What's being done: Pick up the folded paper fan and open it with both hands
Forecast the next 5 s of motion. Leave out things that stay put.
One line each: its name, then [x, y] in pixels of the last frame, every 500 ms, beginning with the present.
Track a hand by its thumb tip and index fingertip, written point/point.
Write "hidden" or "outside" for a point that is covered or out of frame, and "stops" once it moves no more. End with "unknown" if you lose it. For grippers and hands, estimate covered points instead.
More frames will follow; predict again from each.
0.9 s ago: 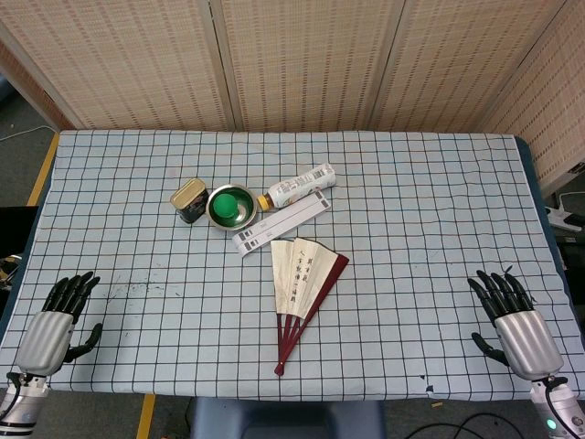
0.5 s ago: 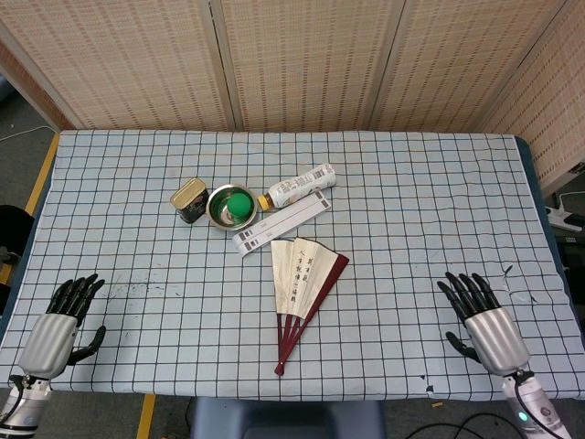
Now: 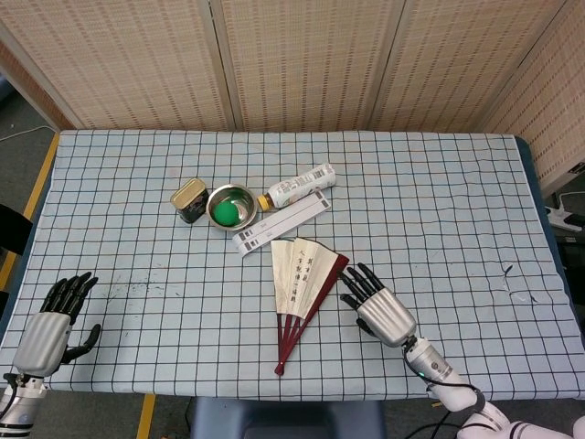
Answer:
paper folding fan with red ribs: [302, 285] [302, 285] [301, 285] [296, 288] [274, 293] [249, 294] [234, 294] [231, 294] [239, 282] [247, 265] [257, 263]
left robot hand: [99, 325]/[97, 278] [96, 325]/[95, 278] [95, 324]/[93, 277] [93, 321]/[96, 278] [141, 320]/[141, 275] [180, 310]/[176, 261] [208, 319]/[205, 266] [198, 321]/[207, 292] [183, 314]/[192, 288] [173, 303]/[174, 285] [173, 302]/[174, 289]
right robot hand: [357, 321]/[341, 296] [325, 317]/[310, 296] [309, 314]/[296, 294] [302, 311]/[288, 293] [278, 309]/[265, 289] [252, 304]/[242, 283] [238, 299]/[230, 276] [240, 299]/[233, 275] [257, 295]/[249, 271] [288, 293]/[275, 268] [313, 300]/[298, 276]

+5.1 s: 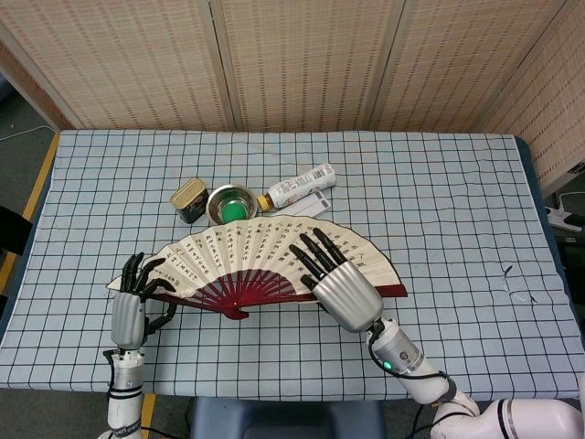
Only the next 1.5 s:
paper folding fan with red ribs: [260, 263] [298, 278] [330, 281] [337, 292]
left robot hand: [174, 303]/[175, 290] [178, 319]/[186, 299] [170, 323]/[170, 284] [146, 340]/[146, 287]
right robot hand: [317, 302]/[303, 278] [341, 318]/[330, 298] [377, 327]/[368, 307] [415, 361]/[383, 310]

